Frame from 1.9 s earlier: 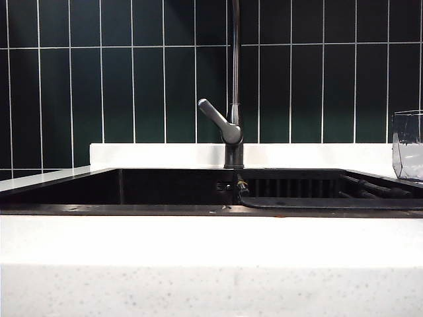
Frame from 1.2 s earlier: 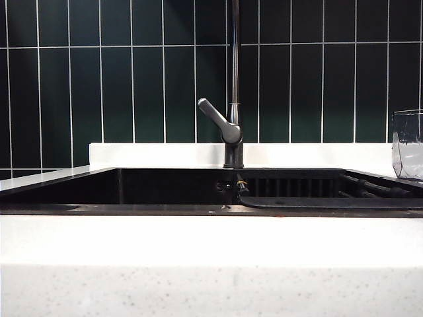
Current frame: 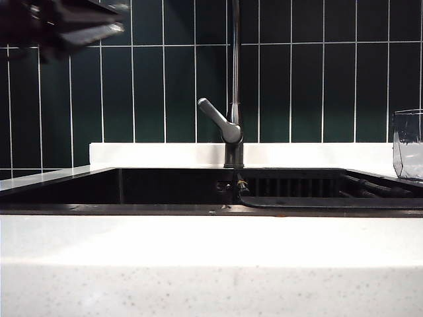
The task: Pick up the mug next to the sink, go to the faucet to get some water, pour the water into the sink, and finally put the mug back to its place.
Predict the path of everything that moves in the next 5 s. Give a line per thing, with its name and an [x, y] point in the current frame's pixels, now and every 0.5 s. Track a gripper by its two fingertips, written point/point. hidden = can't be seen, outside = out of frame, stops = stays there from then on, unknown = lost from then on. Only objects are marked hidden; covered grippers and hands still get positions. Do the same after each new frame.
clear glass mug: [418, 146] [418, 146] [418, 146] [418, 146] [418, 144] [405, 117] [367, 72] [287, 43] [242, 37] [227, 26] [225, 19]
robot's left gripper: [121, 28]/[125, 16] [136, 43]/[141, 30] [157, 80]/[169, 55] [161, 98]/[174, 77] [161, 100]/[175, 80] [161, 102]/[175, 81] [158, 104]/[172, 85] [166, 123]/[180, 104] [175, 121]/[187, 103] [199, 110]/[207, 95] [211, 109]/[219, 95]
robot's right gripper: outside outside outside outside outside outside [380, 83]/[381, 84] [294, 62]/[296, 63] [246, 60]/[247, 61] [234, 43]/[235, 43] [234, 40]/[235, 41]

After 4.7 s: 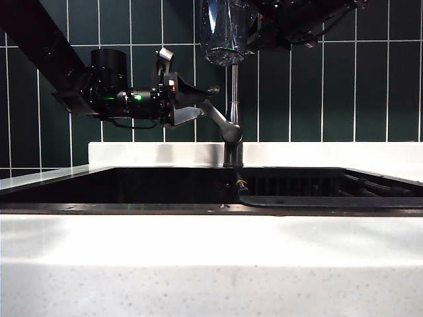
robot's left gripper: [208, 110]/[216, 95] [214, 108]/[220, 94] [215, 106]/[218, 95] [217, 106]/[217, 94] [214, 107]/[220, 93] [211, 118]/[221, 106] [205, 120]/[219, 109] [200, 118]/[219, 110] [204, 119]/[219, 109] [195, 119]/[205, 108] [189, 103]/[192, 94]

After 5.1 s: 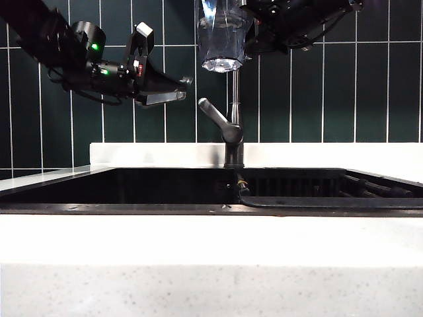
clear glass mug: [223, 30] [221, 36] [225, 48] [228, 43] [285, 76] [337, 106] [367, 105] [366, 84] [351, 65] [331, 48] [324, 51]
robot's left gripper: [186, 95]/[189, 87] [179, 105]/[179, 104] [167, 111]/[167, 111] [138, 82]/[140, 82] [107, 30]/[110, 29] [101, 40]/[104, 38] [86, 24]/[88, 22] [83, 18]/[85, 16] [82, 17]/[84, 15] [74, 0]/outside outside
robot's right gripper: [230, 48]/[232, 48] [230, 53]/[231, 53] [232, 64]/[233, 65] [233, 64]/[234, 65] [292, 75]/[294, 75] [331, 94]/[332, 93] [350, 87]/[351, 85] [337, 64]/[337, 63] [325, 42]/[325, 40] [336, 18]/[337, 17] [350, 40]/[352, 40]

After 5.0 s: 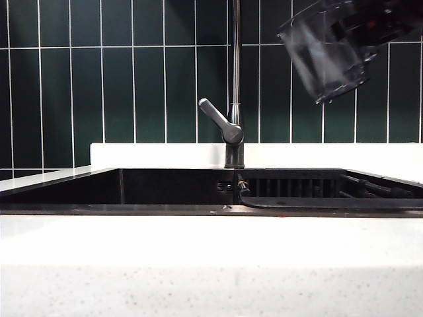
clear glass mug: [324, 52] [388, 39] [389, 77] [415, 101] [412, 117] [411, 133] [414, 137] [414, 142] stops
robot's right gripper: [350, 40]/[352, 40] [410, 37]/[412, 37] [405, 85]/[406, 85] outside outside outside outside outside outside outside outside

